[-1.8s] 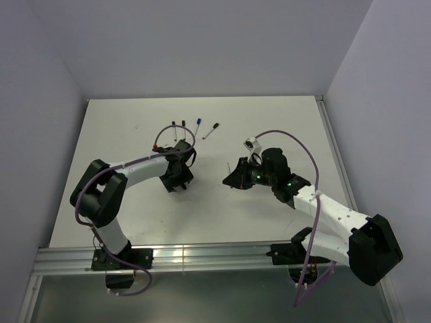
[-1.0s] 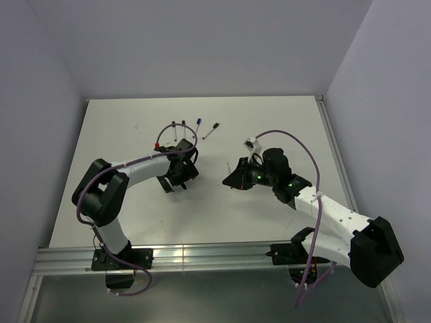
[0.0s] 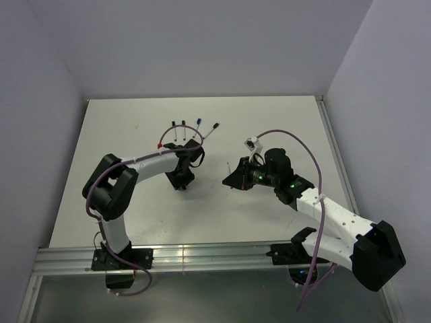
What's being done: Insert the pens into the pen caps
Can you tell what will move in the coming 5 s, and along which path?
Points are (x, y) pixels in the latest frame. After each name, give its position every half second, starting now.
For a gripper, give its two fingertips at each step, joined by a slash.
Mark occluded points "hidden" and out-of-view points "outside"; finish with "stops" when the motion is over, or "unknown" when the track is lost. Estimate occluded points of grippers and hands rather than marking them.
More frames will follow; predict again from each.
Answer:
black pen cap: (184, 186) (184, 186) (191, 170) (188, 133) (186, 119) (190, 127) (193, 129) (196, 132) (198, 134) (202, 136) (211, 137)
white marker pen: (230, 175) (230, 175) (227, 174) (219, 161) (207, 153) (202, 155) (202, 155) (202, 155) (203, 154) (206, 154) (213, 154)
robot's left gripper: (178, 190)/(185, 186) (181, 189)/(184, 187) (184, 185)/(185, 184) (188, 117)/(190, 116) (189, 124)/(189, 124) (190, 125)/(190, 125) (195, 130)/(195, 130) (197, 131)/(197, 132) (199, 134)/(200, 134) (203, 137)/(203, 137) (215, 137)/(215, 138)
robot's right gripper: (223, 181)/(224, 181) (223, 181)/(224, 181) (223, 182)/(224, 181) (211, 167)/(212, 167) (200, 157)/(201, 156) (194, 163)/(194, 162) (194, 162)/(194, 162) (194, 163)/(195, 162) (195, 162)/(195, 162) (198, 160)/(198, 160) (206, 159)/(207, 159)

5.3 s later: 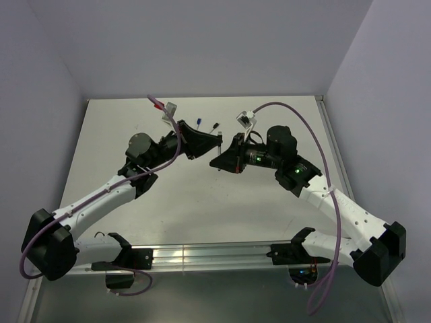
black pen cap: (220, 139) (216, 146) (215, 149) (215, 151) (215, 153) (214, 151) (214, 145) (210, 147) (205, 150) stops
white marker pen: (220, 155) (218, 163) (218, 165) (218, 167) (218, 169) (216, 168) (215, 162) (212, 163) (207, 167) stops
robot's left gripper: (221, 140)/(222, 141) (217, 147)/(218, 148) (216, 150)/(217, 151) (217, 152)/(218, 153) (217, 155)/(218, 155) (214, 152)/(215, 153) (210, 158)/(217, 164) (189, 134)/(198, 140) (200, 136)/(207, 143) (205, 140)/(209, 147) (208, 143)/(210, 149)
robot's right gripper: (210, 161)/(211, 161) (210, 169)/(210, 168) (209, 172)/(210, 171) (210, 174)/(210, 173) (211, 176)/(211, 175) (207, 176)/(208, 175) (207, 167)/(207, 166) (202, 172)/(203, 171) (198, 175)/(199, 174) stops

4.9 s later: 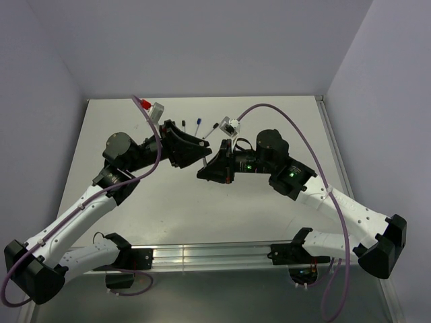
black pen cap: (203, 149) (202, 150) (200, 158) (201, 160) (201, 162) (200, 153) (204, 148) (198, 141) (174, 118) (162, 118) (163, 124)
white marker pen: (205, 166) (205, 166) (204, 173) (207, 176) (208, 178) (208, 169) (211, 163) (207, 156) (181, 130) (166, 128) (166, 133)
robot's left gripper: (208, 143)/(211, 149) (210, 146)/(211, 147) (208, 153)/(208, 155) (210, 156)/(210, 158) (211, 159)/(210, 161) (210, 149)/(210, 152) (212, 144)/(213, 145) (209, 140)/(210, 141) (170, 107)/(172, 106) (161, 119)/(163, 119) (160, 123)/(163, 122)
robot's right gripper: (197, 174)/(197, 173) (197, 175)/(197, 174) (197, 181)/(198, 180) (199, 184)/(199, 183) (201, 186)/(201, 185) (201, 177)/(201, 176) (204, 169)/(205, 168) (207, 165)/(210, 162) (224, 157)/(233, 152) (234, 164)/(243, 159) (234, 165)/(244, 161)

